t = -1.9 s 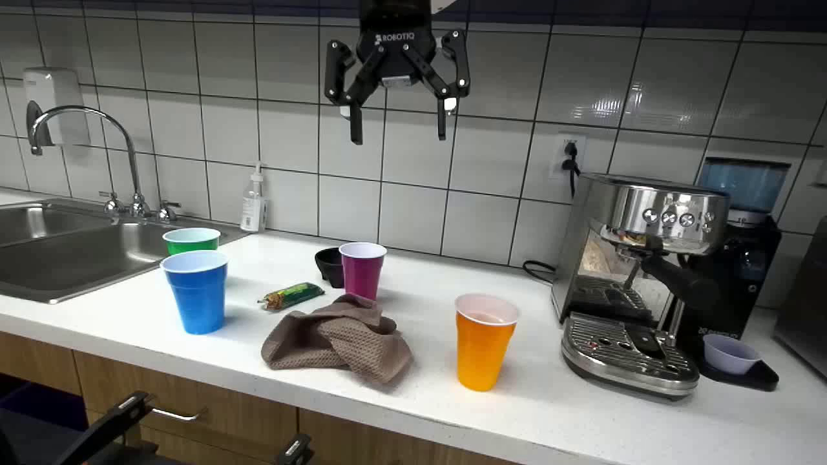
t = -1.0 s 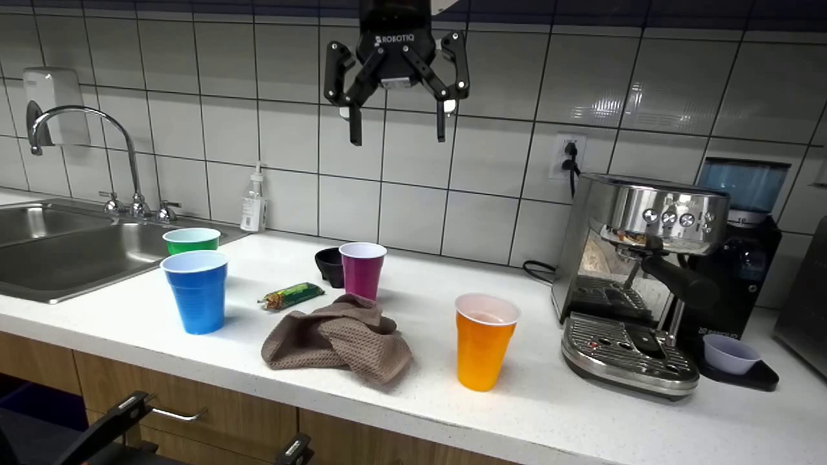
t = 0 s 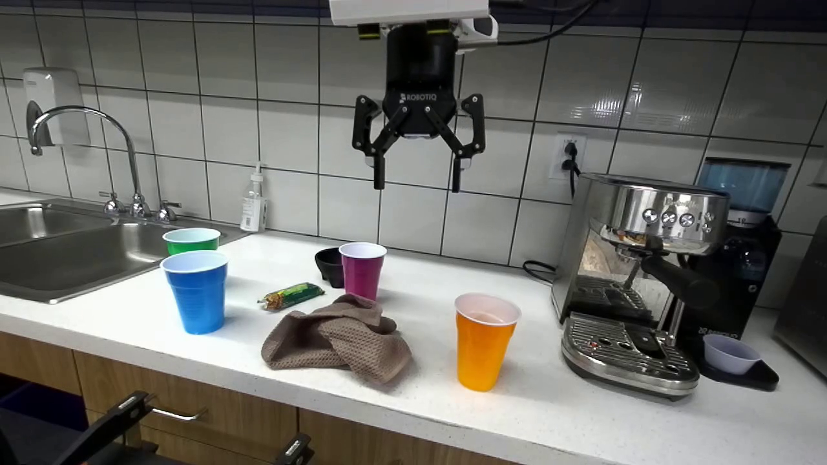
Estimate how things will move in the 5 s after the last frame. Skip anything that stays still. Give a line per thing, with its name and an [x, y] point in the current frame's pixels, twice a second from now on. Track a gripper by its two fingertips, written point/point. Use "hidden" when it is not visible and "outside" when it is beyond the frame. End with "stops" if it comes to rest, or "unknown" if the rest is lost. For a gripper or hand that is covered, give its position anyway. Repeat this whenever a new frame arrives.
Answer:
gripper: [455, 193]/[383, 190] [466, 224]/[397, 217] [478, 256]/[412, 249] [483, 294]/[419, 287] [486, 311]/[424, 304] [487, 321]/[425, 314] [488, 326]/[427, 319] [488, 326]/[426, 318] [487, 325]/[425, 318] [487, 320]/[427, 314] [474, 326]/[441, 323]

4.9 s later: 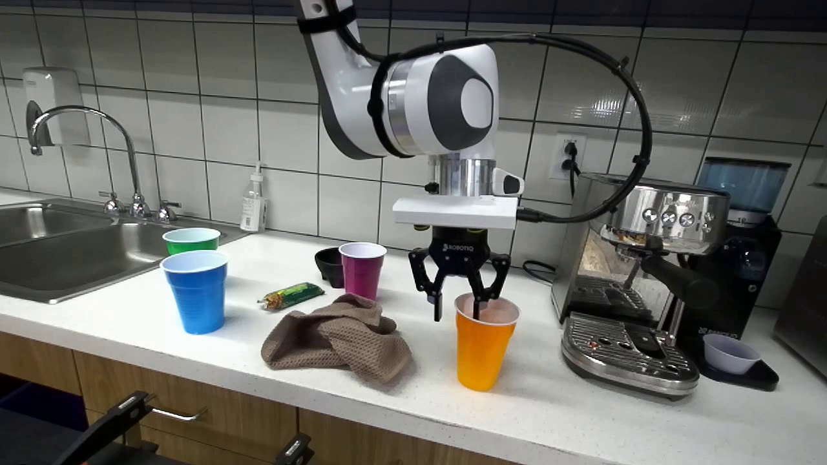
orange plastic cup: [485, 341] [489, 332] [492, 319] [477, 284] [463, 249] [442, 227] [428, 219] [417, 216] [413, 217] [406, 217] [397, 215]
gripper: [476, 325]/[439, 322] [459, 326]/[457, 325] [471, 308]/[468, 308] [461, 278]/[459, 278] [439, 241]/[437, 242] [418, 219]/[416, 219] [406, 212]/[404, 212] [396, 209]/[394, 209] [392, 209]/[390, 209] [385, 209]/[383, 209] [378, 207]/[376, 207]

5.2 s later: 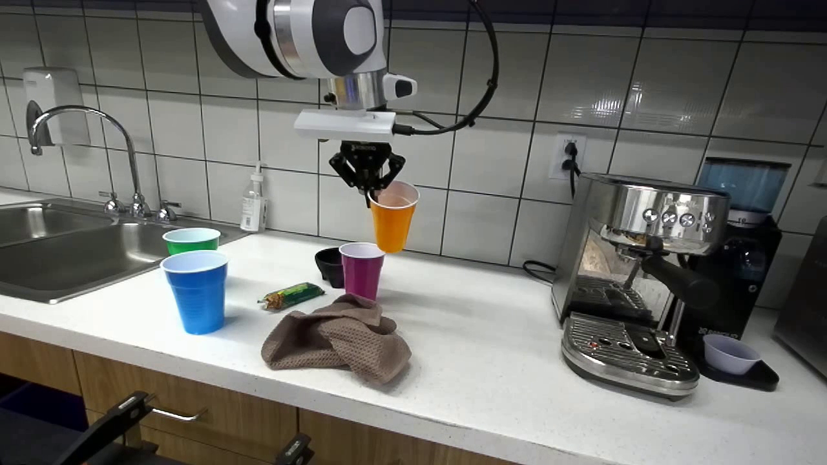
orange plastic cup: [393, 214] [382, 214] [375, 215] [371, 215] [368, 217] [367, 219] [366, 221] [367, 223] [368, 223] [368, 231] [367, 240]
gripper: [374, 207]/[372, 207] [362, 206]/[360, 205] [353, 207]/[351, 206] [350, 207]/[348, 207] [349, 208]/[347, 208] [349, 207]/[347, 207] [347, 212]/[345, 212] [346, 216]/[344, 216] [348, 216]/[346, 216] [349, 223]/[347, 223] [346, 235]/[344, 235]

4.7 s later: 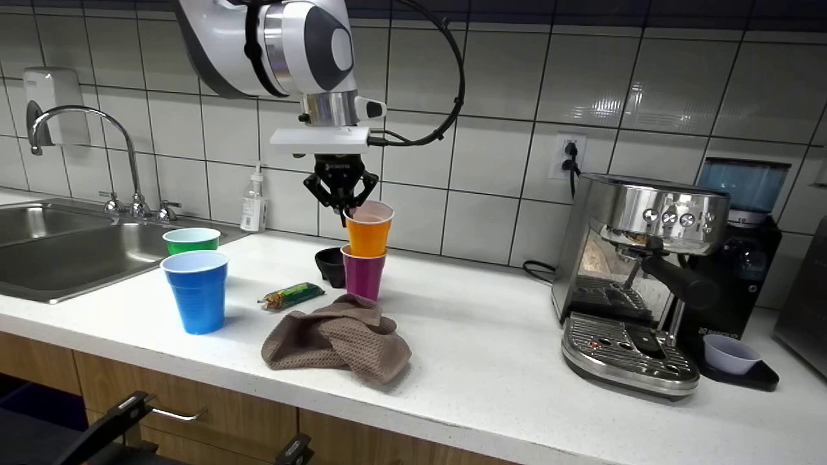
orange plastic cup: [368, 234] [366, 243] [364, 251] [364, 258] [364, 265] stops
gripper: [349, 226]/[347, 226] [343, 239]/[341, 239] [341, 246]/[339, 246] [344, 250]/[343, 250] [356, 248]/[336, 249] [368, 239]/[325, 241] [372, 233]/[327, 234] [371, 234]/[326, 234] [371, 234]/[326, 234] [356, 232]/[310, 233] [333, 222]/[286, 223]

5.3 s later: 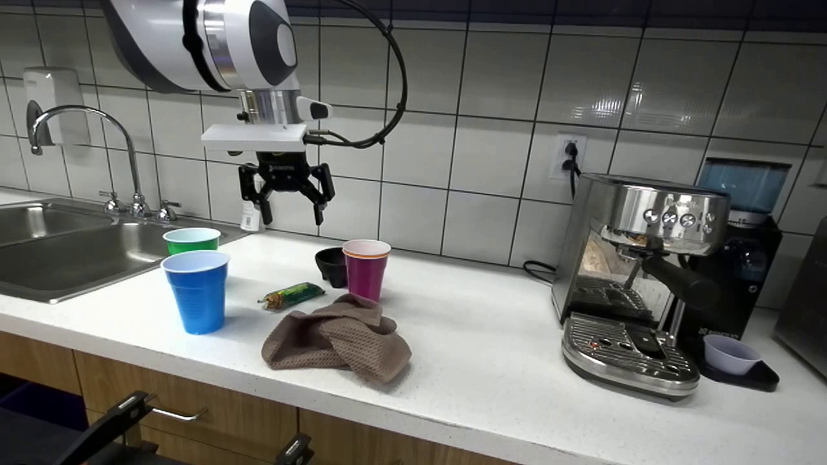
gripper: [318, 223]/[269, 224] [316, 224]/[268, 224] [316, 224]/[268, 224] [316, 224]/[268, 224] [311, 226]/[262, 227] [285, 231]/[234, 231] [274, 234]/[220, 233] [267, 243]/[211, 242] [256, 249]/[199, 249] [252, 258]/[195, 257] [250, 267]/[194, 266]

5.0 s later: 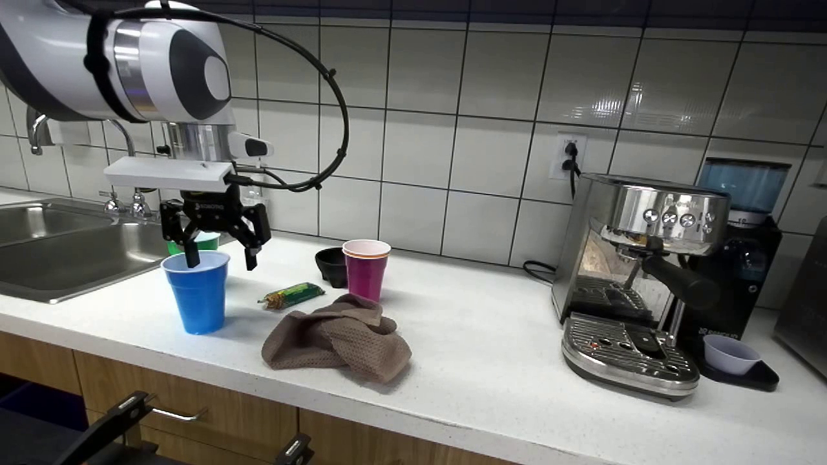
blue plastic cup: [198, 291] [197, 291] [196, 292] [195, 281] [208, 251] [239, 234] [269, 218] [294, 205] [313, 196] [331, 198] [342, 199]
gripper: [250, 267]/[194, 266] [235, 277]/[210, 277] [224, 278]/[221, 278] [218, 266]/[216, 266] [231, 239]/[229, 239] [262, 222]/[260, 221] [289, 206]/[287, 206] [317, 195]/[315, 195] [330, 182]/[328, 182] [350, 183]/[348, 183] [371, 193]/[369, 193]

